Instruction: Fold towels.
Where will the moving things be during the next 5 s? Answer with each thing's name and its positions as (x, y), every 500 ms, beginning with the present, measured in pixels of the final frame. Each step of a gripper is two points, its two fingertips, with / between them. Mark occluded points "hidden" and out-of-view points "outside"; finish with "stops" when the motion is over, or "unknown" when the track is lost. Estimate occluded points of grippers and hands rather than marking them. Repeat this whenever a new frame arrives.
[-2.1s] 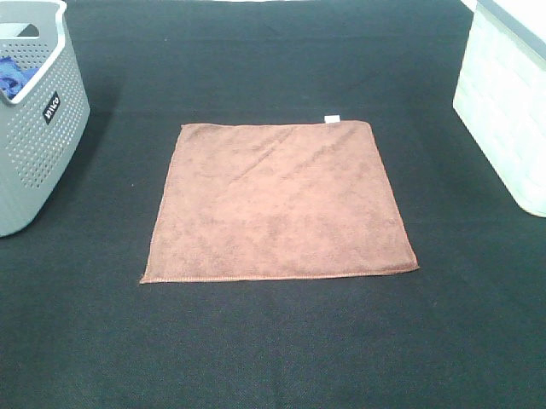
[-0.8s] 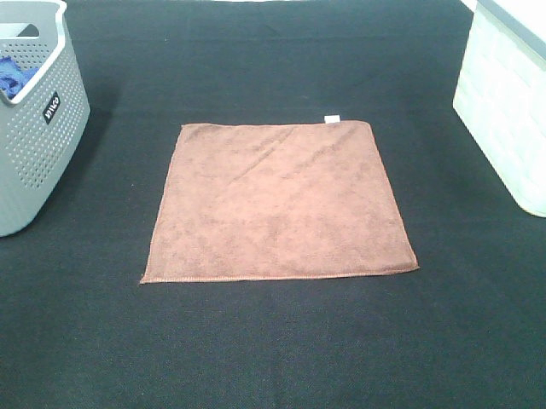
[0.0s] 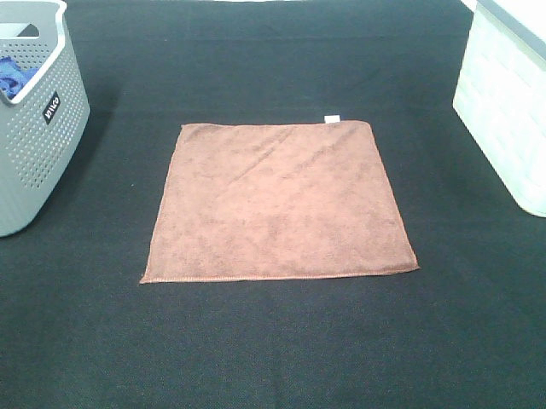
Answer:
left gripper: outside outside outside outside (17, 209)/(0, 240) (93, 227)/(45, 257) (127, 227)/(81, 253) (161, 226)/(118, 250) (186, 234)/(147, 254) (206, 245)/(174, 258) (187, 256)/(183, 261)
right gripper: outside outside outside outside (495, 155)/(544, 177) (448, 185)/(514, 206) (418, 205)/(476, 224) (387, 224)/(438, 243) (369, 228)/(412, 242) (356, 229)/(390, 238) (373, 240)/(378, 244)

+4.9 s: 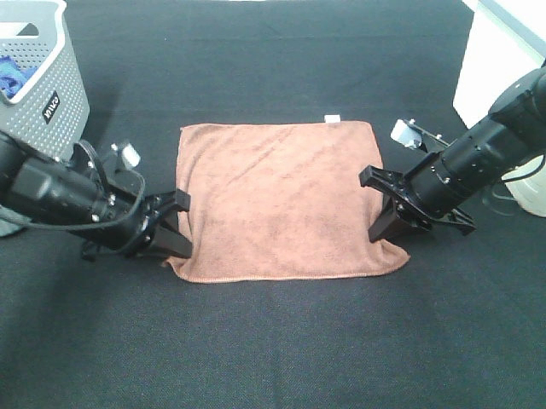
orange-brown towel: (282, 203) (280, 226) (277, 198) (278, 171) (280, 168) (281, 170) (281, 170) (281, 170) (278, 169) (232, 157) (227, 151)
left gripper: (191, 251)/(188, 256) (160, 283)/(156, 290) (166, 213)/(162, 219) (176, 143)/(171, 148) (185, 135)/(181, 140) (204, 142)/(169, 151) (195, 153)/(152, 171) (208, 161)/(172, 176) (198, 168)/(187, 168) (152, 126)/(144, 129) (171, 97)/(164, 100)
right gripper: (370, 236)/(375, 240) (394, 268)/(399, 271) (384, 188)/(390, 192) (369, 133)/(375, 136) (365, 144)/(371, 147) (348, 151)/(386, 160) (361, 165)/(414, 177) (365, 170)/(418, 180) stops

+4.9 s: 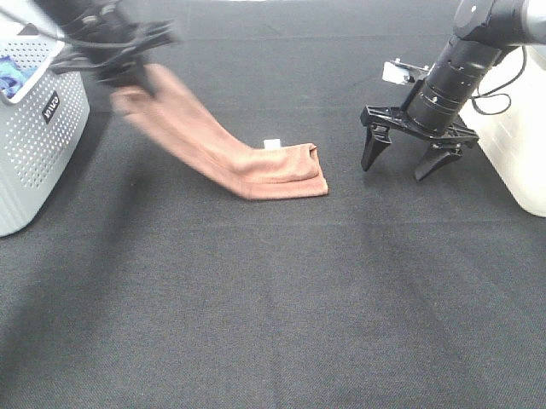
orange-brown towel: (221, 148) (265, 168) (269, 171) (270, 172) (272, 172) (273, 173) stops
left gripper: (155, 91)/(148, 94) (269, 134)/(260, 138) (302, 140)/(263, 151) (282, 108)/(244, 122) (263, 76)/(226, 92) (247, 51)/(212, 69) (239, 46)/(203, 61) (215, 34)/(175, 38) outside outside outside
right gripper: (364, 170)/(418, 179) (364, 169)/(418, 179) (359, 167)/(413, 179) (326, 153)/(371, 172) (292, 139)/(329, 164) (278, 128)/(309, 159) (313, 135)/(348, 160) (345, 109)/(391, 129) outside outside outside

